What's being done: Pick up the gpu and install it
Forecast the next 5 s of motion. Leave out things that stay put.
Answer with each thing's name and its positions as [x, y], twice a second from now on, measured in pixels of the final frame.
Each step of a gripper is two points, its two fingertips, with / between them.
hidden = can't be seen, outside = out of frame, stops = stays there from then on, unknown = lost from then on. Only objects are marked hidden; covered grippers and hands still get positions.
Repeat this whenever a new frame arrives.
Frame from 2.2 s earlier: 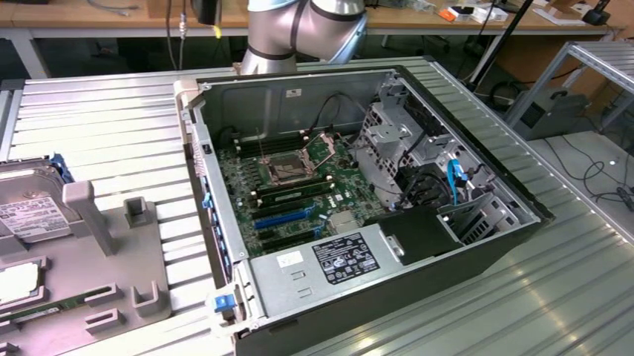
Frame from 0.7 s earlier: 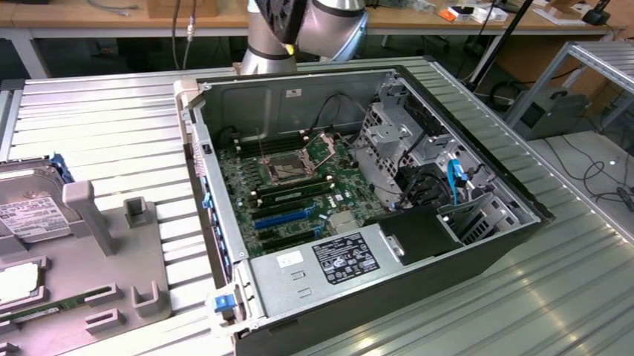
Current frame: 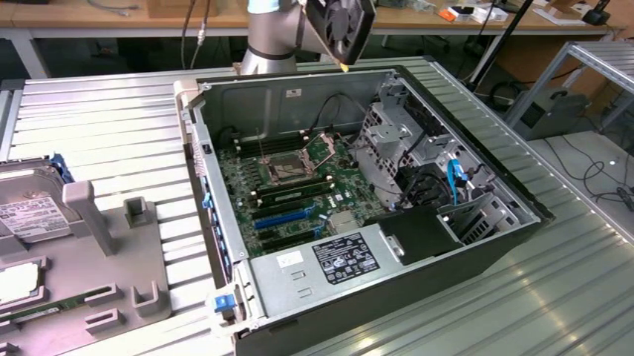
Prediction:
graphics card with black fan: [334, 19] [354, 22] [370, 26] [378, 28] [375, 31] [373, 39] [374, 46] [380, 49] [377, 57] [373, 66] [369, 79]
gripper: outside outside [386, 1]/outside [390, 10]/[377, 8] [384, 15]/[373, 13] [380, 28]/[369, 27] [384, 32]/[373, 31] [390, 34]/[378, 34] [386, 45]/[375, 45] [383, 55]/[372, 55] [378, 68]/[367, 69]

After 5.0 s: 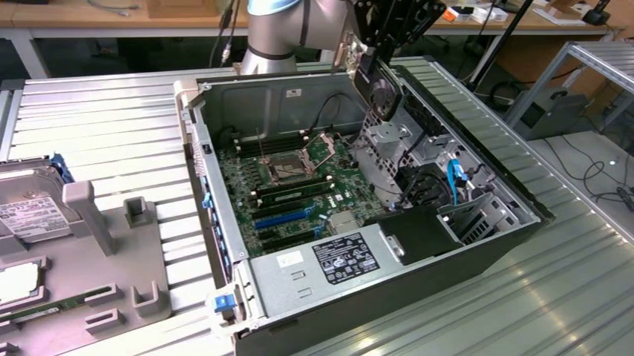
graphics card with black fan: [369, 79] [366, 92] [363, 107] [363, 120] [364, 129] stops
gripper: [378, 68]/[367, 69] [373, 79]/[363, 79] [370, 94]/[360, 95] [374, 115]/[364, 116] [372, 123]/[363, 124] stops

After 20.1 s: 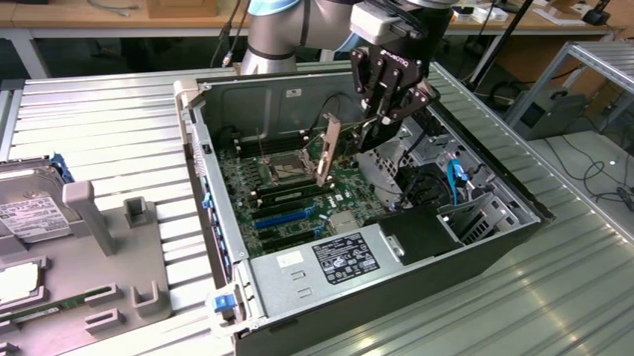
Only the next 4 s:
graphics card with black fan: [364, 138] [362, 138] [361, 138] [360, 137] [360, 137] [360, 137] [359, 136] [356, 136] [351, 135]
gripper: [367, 125]/[375, 131] [366, 126]/[373, 133] [366, 126]/[372, 134] [366, 126]/[372, 134] [366, 126]/[372, 134] [366, 126]/[372, 134] [366, 126]/[372, 134] [362, 121]/[367, 129] [356, 126]/[361, 134]

